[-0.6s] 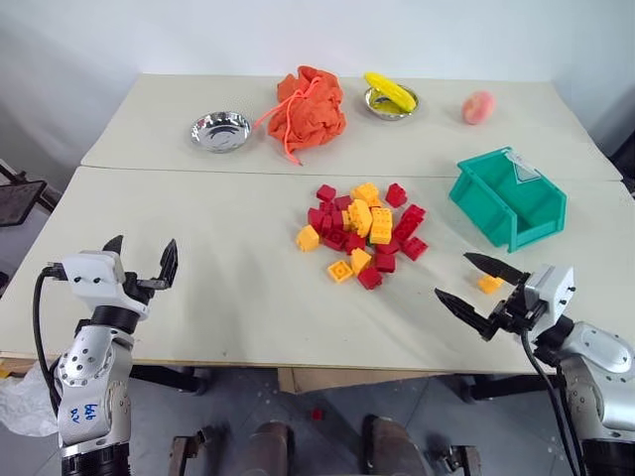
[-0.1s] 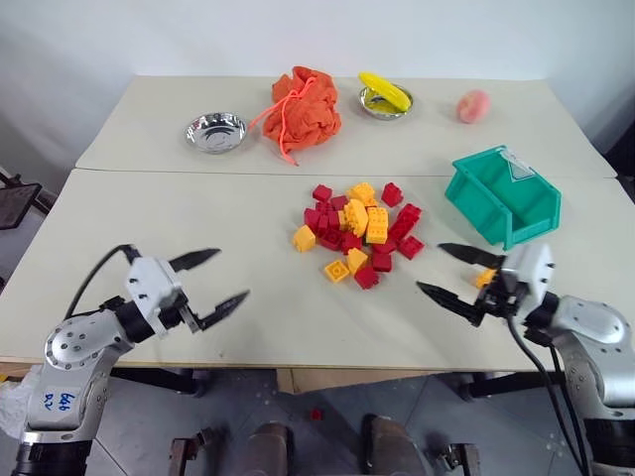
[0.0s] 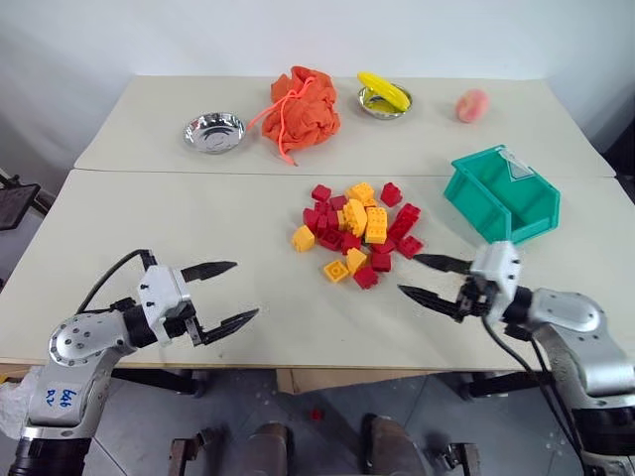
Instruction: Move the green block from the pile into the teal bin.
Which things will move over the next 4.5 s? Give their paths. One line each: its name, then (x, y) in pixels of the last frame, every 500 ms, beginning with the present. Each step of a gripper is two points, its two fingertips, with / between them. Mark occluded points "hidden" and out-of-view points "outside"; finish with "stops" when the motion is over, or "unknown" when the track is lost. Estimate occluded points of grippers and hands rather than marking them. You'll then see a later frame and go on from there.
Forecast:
green block: hidden hidden (344, 237) (349, 245) (353, 246) (345, 245) (343, 240) (379, 213) (505, 156) hidden
large yellow rectangular block: (376, 225) (377, 216) (378, 206) (389, 204) (392, 205) (384, 204) (380, 203) (383, 203) stops
curved yellow block: (355, 216) (351, 208) (348, 200) (354, 198) (358, 198) (350, 197) (347, 196) (349, 196) stops
small yellow block: (356, 261) (349, 264) (342, 267) (343, 270) (346, 270) (340, 270) (335, 269) stops
small red block: (350, 242) (341, 245) (332, 249) (329, 254) (332, 254) (325, 254) (320, 254) stops
left gripper: (237, 264)/(260, 308) (245, 262)/(266, 306) (252, 260)/(272, 303) (247, 266)/(269, 307) (239, 270)/(261, 313) (251, 256)/(272, 301) (264, 249)/(285, 296) (268, 245)/(293, 289) (286, 222)/(315, 261) (261, 224)/(291, 261)
right gripper: (412, 256)/(397, 286) (386, 242)/(378, 261) (360, 229)/(359, 236) (389, 250)/(388, 258) (469, 249)/(457, 276) (383, 219)/(374, 262) (351, 222)/(346, 254) (379, 202)/(370, 221) (503, 144)/(491, 154) (476, 173)/(455, 197)

